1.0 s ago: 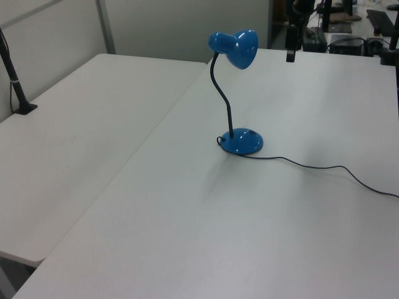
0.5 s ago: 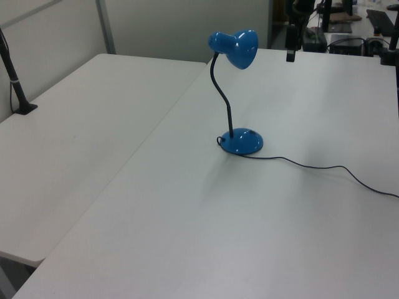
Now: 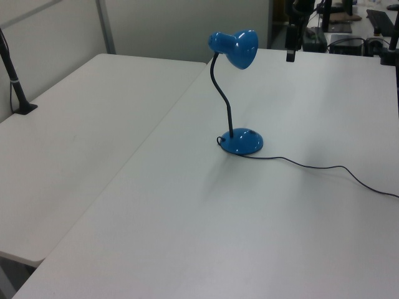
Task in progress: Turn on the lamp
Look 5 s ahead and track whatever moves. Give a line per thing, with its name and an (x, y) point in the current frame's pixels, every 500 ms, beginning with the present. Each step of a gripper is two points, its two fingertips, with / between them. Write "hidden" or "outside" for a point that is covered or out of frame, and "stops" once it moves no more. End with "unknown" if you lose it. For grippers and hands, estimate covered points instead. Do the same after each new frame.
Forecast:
gripper: (297, 50)/(290, 61) (295, 50)/(293, 62) (298, 64)/(298, 76) (279, 90)/(278, 91) (262, 111)/(262, 111) (256, 121)/(256, 121) (255, 129)/(255, 129) (251, 129)/(251, 129) stops

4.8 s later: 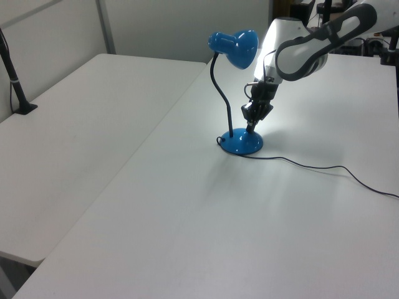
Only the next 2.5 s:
gripper: (250, 132)/(250, 132) (250, 131)/(249, 131) (271, 126)/(271, 126) (308, 84)/(306, 86) (307, 38)/(298, 47) (300, 35)/(291, 45)

